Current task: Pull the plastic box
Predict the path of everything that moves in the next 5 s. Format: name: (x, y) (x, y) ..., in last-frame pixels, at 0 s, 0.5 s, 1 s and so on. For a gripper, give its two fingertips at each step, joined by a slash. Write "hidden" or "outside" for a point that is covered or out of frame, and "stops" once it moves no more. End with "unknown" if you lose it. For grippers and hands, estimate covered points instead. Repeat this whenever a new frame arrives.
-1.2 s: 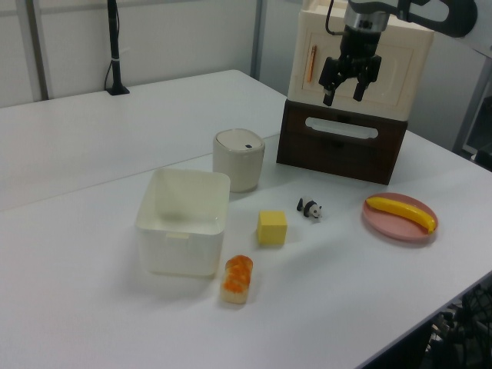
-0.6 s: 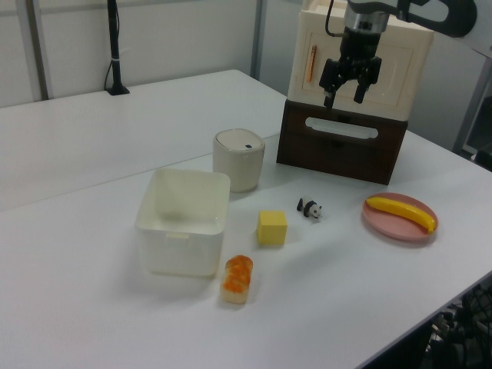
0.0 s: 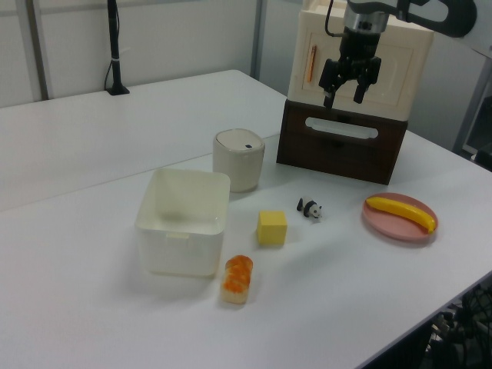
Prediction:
white plastic box: (184, 221) (184, 221) (184, 221) (184, 221) (184, 221) (184, 221) (195, 224) (209, 221) stops
orange-topped bread roll: (237, 279) (237, 279) (237, 279) (237, 279) (237, 279) (237, 279) (241, 280) (246, 279) stops
gripper: (357, 102)/(330, 107) (349, 113)/(322, 118) (294, 134)/(273, 141) (235, 159)/(223, 173) (215, 182)/(209, 200) (209, 191)/(209, 212) (228, 194)/(233, 214) (243, 187)/(247, 206) (254, 156)/(240, 174) (332, 119)/(307, 129) unknown

